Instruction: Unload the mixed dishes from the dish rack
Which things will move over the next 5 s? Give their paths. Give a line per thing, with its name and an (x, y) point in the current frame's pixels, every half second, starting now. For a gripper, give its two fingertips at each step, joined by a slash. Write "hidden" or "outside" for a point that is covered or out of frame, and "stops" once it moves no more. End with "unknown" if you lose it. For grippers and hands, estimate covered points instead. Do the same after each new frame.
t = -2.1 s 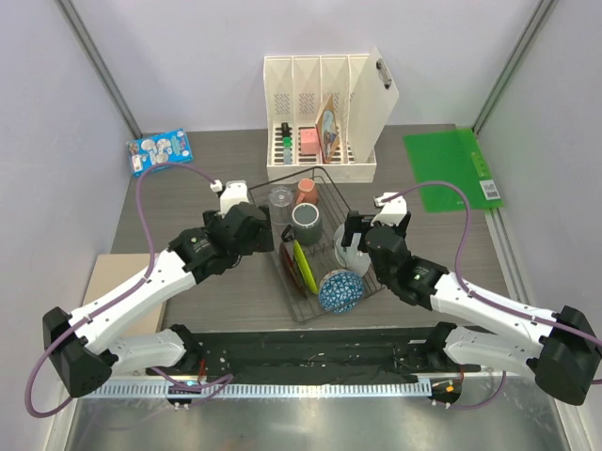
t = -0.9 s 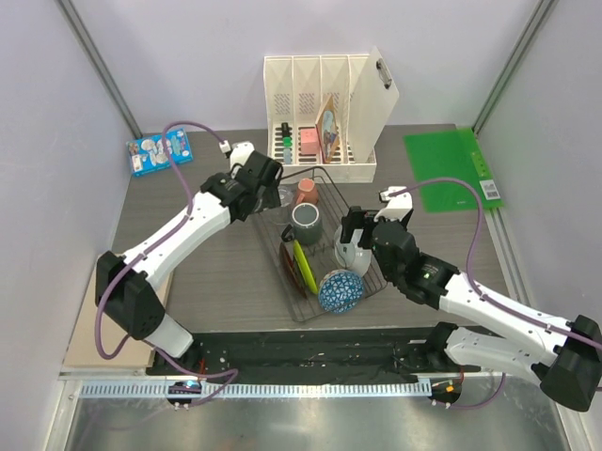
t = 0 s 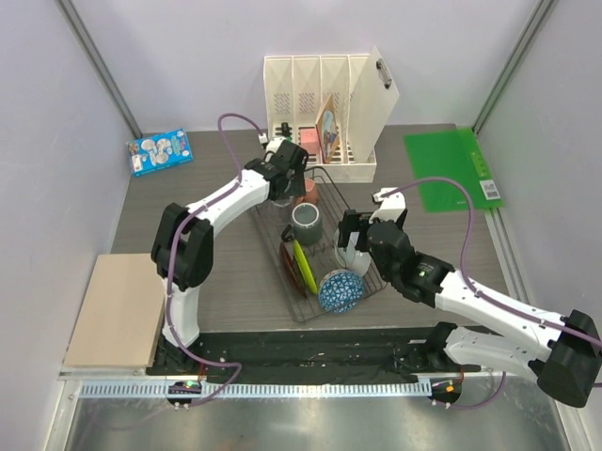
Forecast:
clear drinking glass: (280, 201) (280, 201) (274, 205) (284, 199) (298, 199) (301, 199) (315, 192) (339, 180) (415, 191) (441, 197) (449, 175)
robot's left gripper: (263, 196)/(294, 192) (267, 196)/(289, 194) (262, 190)/(284, 188) (272, 167)/(289, 161) (294, 179)/(298, 174) (294, 178)/(298, 174) (297, 180)/(301, 176) (276, 180)/(294, 170) (234, 217)/(261, 201) (212, 228)/(242, 211) (214, 232)/(244, 215)
robot's right gripper: (341, 223)/(376, 221) (340, 225)/(375, 223) (340, 225)/(375, 223) (356, 210)/(389, 214) (335, 203)/(356, 203) (322, 202)/(337, 199) (308, 196)/(310, 196) (354, 185)/(355, 186) (438, 200)/(439, 201) (441, 211)/(442, 212) (460, 194)/(460, 195)

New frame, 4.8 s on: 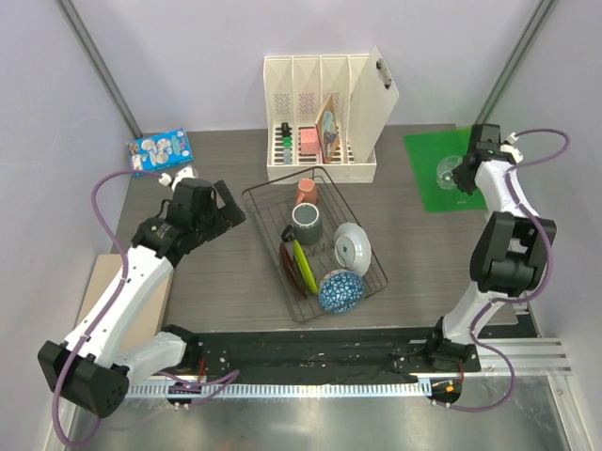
dark grey mug: (306, 224) (306, 224) (306, 224) (306, 224) (306, 224) (306, 224) (305, 223) (303, 219) (306, 205) (313, 184) (316, 181)
robot's left gripper: (212, 231)/(242, 213) (214, 233)/(244, 216) (213, 233)/(244, 217) (221, 220)/(251, 206) (275, 183)/(309, 179) (286, 204)/(318, 206) (292, 215)/(323, 222) (294, 218)/(321, 224) (288, 192)/(317, 200) (302, 184)/(310, 173) (314, 180)/(303, 170)
robot's right gripper: (458, 186)/(459, 187) (451, 185)/(457, 194) (444, 165)/(456, 189) (329, 183)/(352, 190) (335, 204)/(367, 208) (340, 204)/(373, 207) (336, 208)/(369, 210) (338, 212)/(370, 213) (352, 199)/(385, 203) (342, 212)/(369, 212) (342, 210)/(365, 207)

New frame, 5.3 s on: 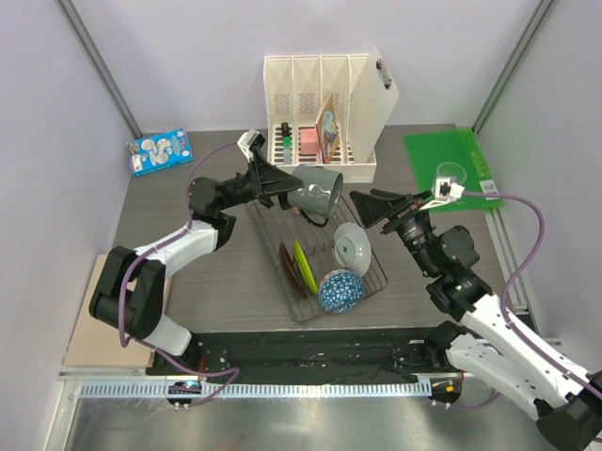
dark grey mug: (315, 192) (314, 195) (324, 197) (376, 183) (418, 200) (448, 218) (450, 214) stops
robot's left gripper: (313, 193)/(303, 182) (312, 198)/(303, 186) (316, 202)/(308, 189) (281, 196)/(293, 188) (252, 218)/(267, 213) (252, 236)/(266, 230) (250, 243)/(263, 237) (248, 245)/(262, 239) (247, 245)/(263, 238) (258, 230)/(286, 219) (280, 173)/(312, 170)
robot's right gripper: (352, 191)/(371, 190) (318, 190)/(330, 188) (327, 193)/(329, 193) (392, 177)/(395, 177) (450, 224)/(452, 226) (460, 234)/(462, 237) (457, 230)/(459, 232) (453, 214)/(463, 228) (448, 194)/(459, 211) (354, 192)/(373, 198) (353, 200)/(372, 203)

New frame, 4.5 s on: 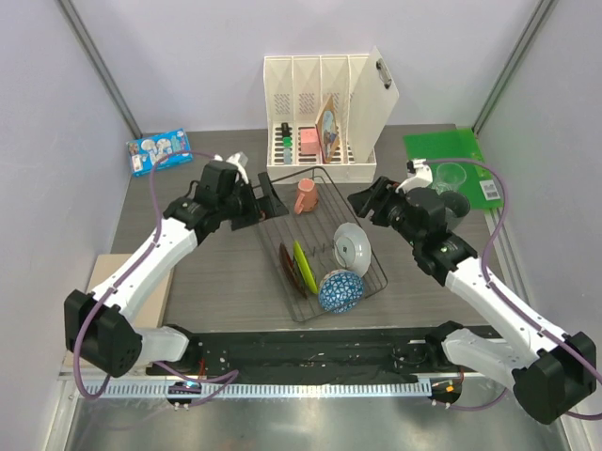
salmon pink mug: (306, 195) (306, 195) (306, 195) (302, 199) (296, 201) (310, 196) (328, 192) (327, 190) (323, 194) (327, 201) (376, 195)
robot's left gripper: (260, 220)/(288, 211) (285, 169)/(316, 167) (285, 185)/(315, 185) (294, 192)/(316, 195) (288, 195)/(306, 199) (300, 173)/(316, 173) (327, 189)/(327, 182) (326, 185)/(322, 179) (323, 192)/(319, 186) (324, 199)/(321, 191) (320, 195)/(330, 185)
robot's right gripper: (351, 196)/(370, 201) (354, 199)/(372, 201) (355, 202)/(374, 203) (353, 206)/(371, 207) (353, 207)/(371, 208) (357, 200)/(374, 204) (342, 198)/(353, 197) (348, 203)/(358, 201) (337, 204)/(349, 204) (331, 195)/(332, 195) (387, 183)/(389, 184)

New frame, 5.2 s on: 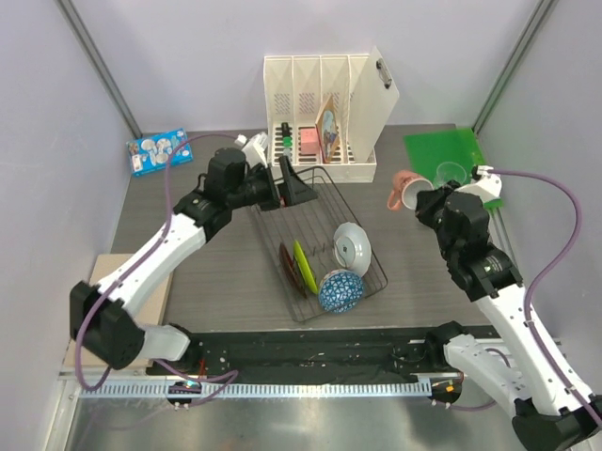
salmon pink mug: (409, 191) (440, 229) (452, 242) stops
robot's left gripper: (293, 199)/(316, 193) (253, 226)/(283, 224) (255, 232)/(284, 231) (256, 234)/(285, 232) (256, 235)/(286, 234) (257, 238)/(287, 236) (257, 238)/(287, 237) (257, 239)/(287, 237) (258, 239)/(288, 238) (255, 240)/(285, 238) (251, 240)/(283, 239)
robot's right gripper: (423, 194)/(426, 195) (452, 242)/(454, 245) (464, 256)/(466, 258) (466, 254)/(467, 257) (465, 248)/(468, 253) (465, 246)/(468, 253) (463, 254)/(464, 255) (458, 245)/(462, 252) (460, 243)/(465, 251) (453, 221)/(458, 230) (384, 186)/(395, 192)

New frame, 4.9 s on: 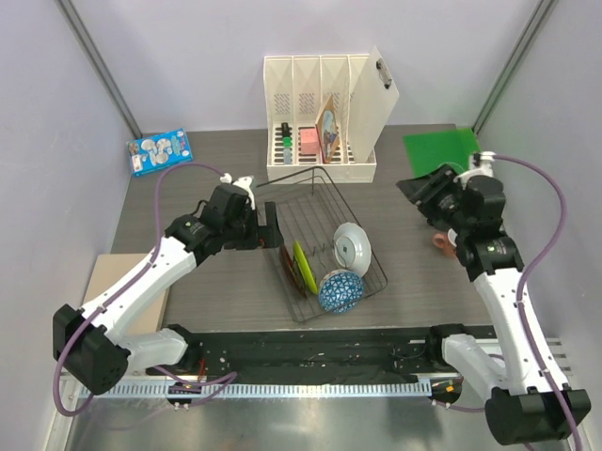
white plate: (352, 249) (352, 249) (352, 249) (351, 249) (349, 249) (352, 242) (356, 216) (340, 210) (322, 229) (306, 253) (304, 248)
robot's left gripper: (251, 241)/(283, 240) (249, 229)/(281, 221) (243, 233)/(275, 225) (243, 238)/(275, 230) (245, 241)/(276, 233) (245, 241)/(276, 233) (241, 237)/(273, 229) (229, 224)/(262, 216) (221, 216)/(255, 211) (262, 223)/(287, 220) (281, 230)/(291, 230)
robot's right gripper: (399, 183)/(409, 192) (350, 212)/(371, 212) (351, 233)/(371, 232) (351, 240)/(362, 239) (341, 245)/(346, 244) (346, 241)/(348, 241) (350, 215)/(353, 214) (330, 217)/(333, 214) (315, 248)/(316, 245) (302, 268)/(302, 265) (299, 265)/(299, 262)

